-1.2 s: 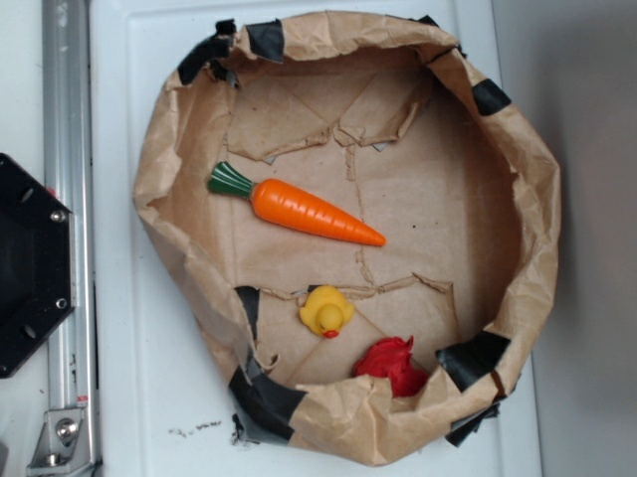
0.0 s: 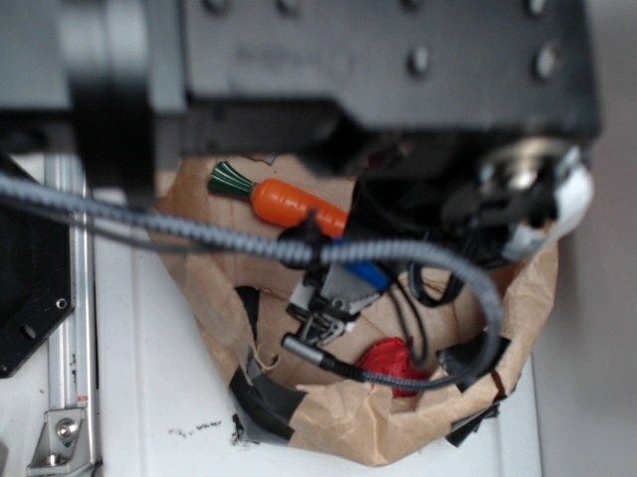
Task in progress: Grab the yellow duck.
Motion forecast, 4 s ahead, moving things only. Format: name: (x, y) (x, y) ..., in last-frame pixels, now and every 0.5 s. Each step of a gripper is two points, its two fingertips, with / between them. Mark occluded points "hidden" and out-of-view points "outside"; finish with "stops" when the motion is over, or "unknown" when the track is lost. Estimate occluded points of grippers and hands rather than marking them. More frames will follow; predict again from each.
orange toy carrot: (296, 208) hidden hidden hidden hidden hidden (275, 228) (272, 230) (270, 232)
red crumpled paper: (390, 369) (390, 369) (390, 369) (390, 369) (398, 368) (407, 367) (416, 366) (417, 362) (413, 359)
black robot gripper: (383, 243)/(408, 169) (325, 247)/(346, 172) (301, 252)/(318, 179) (325, 264)/(342, 194) (331, 292)/(346, 223) (332, 323)/(345, 257) (333, 355)/(344, 290) (315, 343)/(325, 290) (284, 231)/(295, 190)

